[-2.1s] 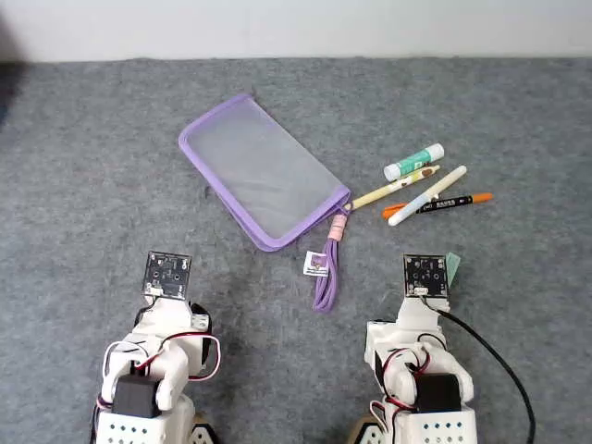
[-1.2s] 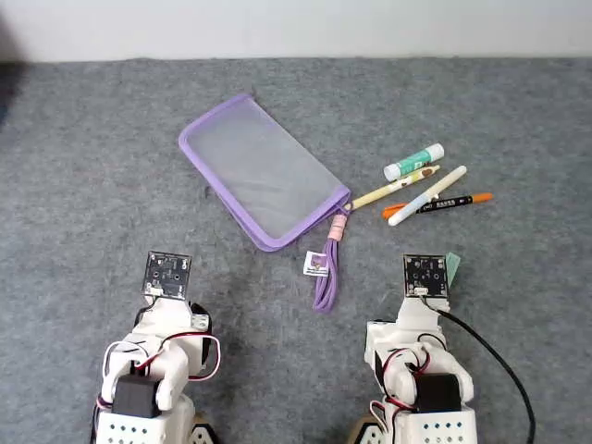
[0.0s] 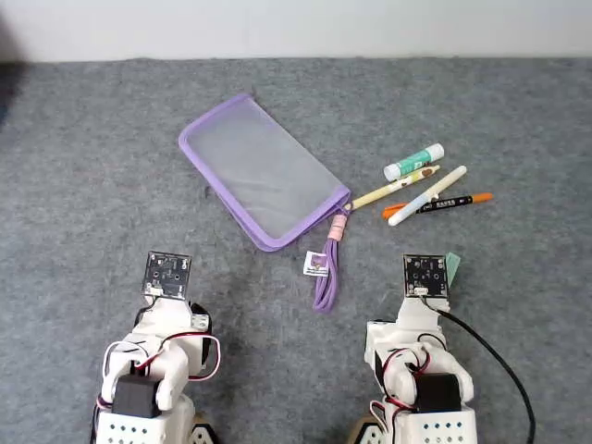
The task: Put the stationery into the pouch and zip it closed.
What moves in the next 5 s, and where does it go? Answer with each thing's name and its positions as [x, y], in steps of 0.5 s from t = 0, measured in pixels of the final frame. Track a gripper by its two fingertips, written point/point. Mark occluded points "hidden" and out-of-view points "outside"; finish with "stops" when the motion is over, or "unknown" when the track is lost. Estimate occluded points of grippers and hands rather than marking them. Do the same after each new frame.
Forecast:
purple mesh zipper pouch: [263, 173] [263, 173] [263, 173] [263, 173] [263, 173] [261, 172] [256, 170] [253, 170] [256, 166] [259, 158] [261, 151]
right gripper: [410, 285]/[416, 285] [412, 284]/[419, 284] [415, 275]/[426, 274] [396, 249]/[416, 245] [351, 208]/[378, 202] [330, 198]/[359, 191] [327, 207]/[353, 199] [338, 209]/[352, 205] [348, 190]/[355, 187] [353, 157]/[361, 155] [344, 128]/[352, 125]

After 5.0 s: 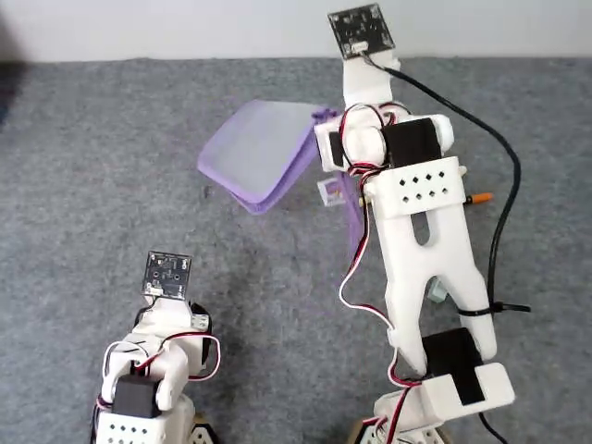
purple mesh zipper pouch: [261, 151] [229, 141] [238, 135] [246, 130] [232, 156] [209, 188] [209, 193] [210, 196] stops
left gripper: [174, 283]/[180, 284] [174, 283]/[180, 284] [171, 280]/[177, 281] [168, 277]/[174, 278] [103, 260]/[114, 258] [64, 250]/[99, 242] [94, 245]/[161, 237] [125, 241]/[192, 243] [135, 240]/[198, 243] [141, 239]/[194, 241] [146, 237]/[174, 239]
right gripper: [344, 128]/[352, 125] [274, 110]/[280, 105] [269, 93]/[276, 88] [265, 76]/[271, 71] [226, 117]/[232, 112] [209, 180]/[215, 175] [215, 209]/[220, 203] [216, 212]/[222, 207] [219, 217]/[225, 212] [213, 224]/[218, 219] [202, 238]/[208, 232]

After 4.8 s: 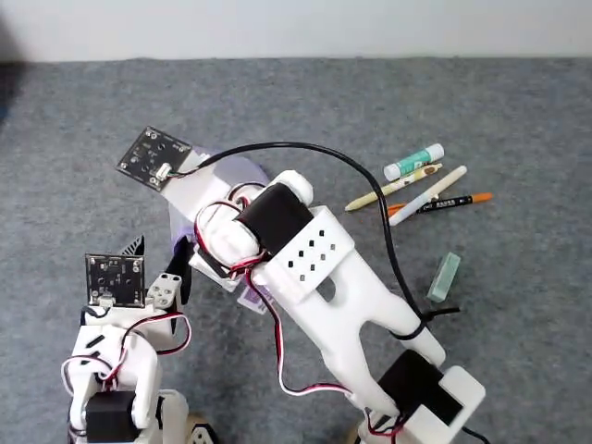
purple mesh zipper pouch: [216, 197] [210, 197] [223, 210] [232, 218] [251, 220] [264, 224] [255, 230] [226, 241] [226, 255] [226, 254] [226, 241]
left gripper: [143, 235]/[185, 236] [150, 240]/[158, 244] [149, 245]/[157, 247] [148, 247]/[156, 248] [158, 244]/[189, 253] [176, 242]/[211, 257] [191, 245]/[199, 260] [168, 257]/[176, 269] [167, 272]/[175, 280] [168, 273]/[174, 279] [168, 254]/[174, 260]
right gripper: [204, 235]/[209, 229] [200, 242]/[205, 237] [262, 262]/[267, 256] [315, 270]/[321, 265] [329, 263]/[335, 258] [331, 261]/[336, 256] [330, 260]/[335, 255] [354, 251]/[364, 244] [389, 265]/[421, 255] [416, 256]/[453, 251] [425, 237]/[460, 239]

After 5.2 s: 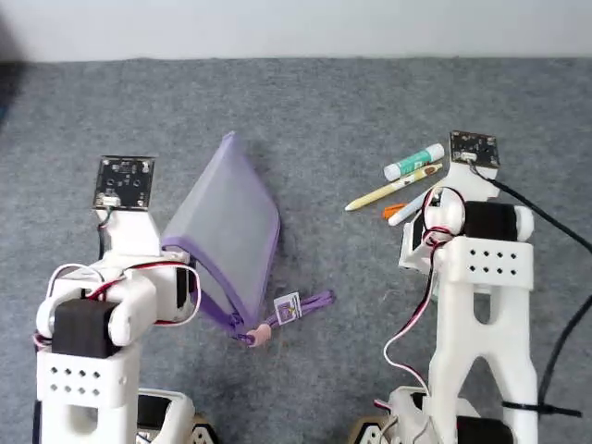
purple mesh zipper pouch: [225, 236] [235, 233] [226, 234] [213, 234] [214, 226] [215, 219] [218, 208] [228, 186] [237, 164] [245, 150] [240, 146]
left gripper: [168, 244]/[174, 251] [189, 251]/[193, 257] [173, 253]/[178, 260] [155, 253]/[161, 260] [157, 246]/[162, 252] [158, 238]/[164, 244] [162, 224]/[167, 231] [174, 191]/[179, 197] [186, 157]/[191, 163] [202, 148]/[207, 154] [205, 152]/[209, 159]
right gripper: [426, 231]/[460, 235] [426, 235]/[460, 239] [405, 250]/[437, 247] [379, 263]/[407, 254] [378, 264]/[406, 256] [377, 266]/[405, 258] [377, 267]/[404, 260] [377, 266]/[405, 259] [377, 266]/[406, 258] [377, 264]/[406, 257] [376, 261]/[405, 254]

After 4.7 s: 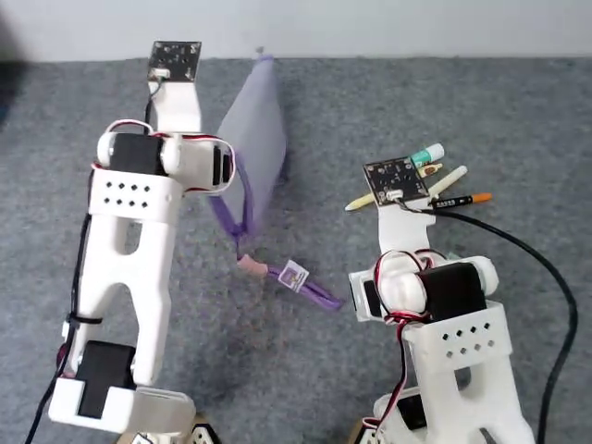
purple mesh zipper pouch: [248, 146] [235, 145] [232, 148] [229, 152] [226, 154] [222, 155] [218, 157] [214, 159] [217, 164] [232, 157] [228, 170]
left gripper: [209, 151]/[214, 157] [202, 154]/[206, 160] [201, 145]/[206, 151] [200, 136]/[206, 142] [196, 131]/[202, 136] [188, 130]/[193, 136] [179, 130]/[184, 135] [167, 131]/[174, 140] [157, 154]/[230, 186] [131, 172]/[224, 202] [118, 171]/[206, 187]
right gripper: [376, 264]/[405, 256] [376, 259]/[405, 253] [325, 252]/[357, 241] [274, 244]/[309, 229] [244, 234]/[277, 217] [245, 220]/[270, 205] [246, 205]/[263, 193] [247, 198]/[259, 189] [251, 198]/[261, 189] [271, 194]/[280, 184] [271, 204]/[279, 194]

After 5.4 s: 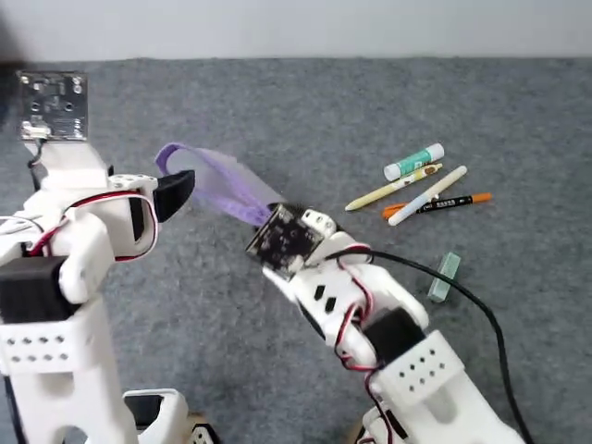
purple mesh zipper pouch: [220, 184] [225, 214] [229, 222] [234, 229] [237, 234] stops
left gripper: [111, 166]/[194, 171] [120, 190]/[199, 186] [143, 207]/[193, 208] [166, 225]/[187, 229] [179, 236]/[184, 243] stops
right gripper: [266, 214]/[274, 204] [267, 245]/[277, 231] [297, 237]/[316, 222] [326, 229]/[356, 212] [366, 228]/[404, 214] [411, 231]/[452, 227] [434, 226]/[468, 232] [442, 223]/[471, 230] [447, 217]/[475, 223] [434, 214]/[465, 215] [383, 218]/[427, 208]

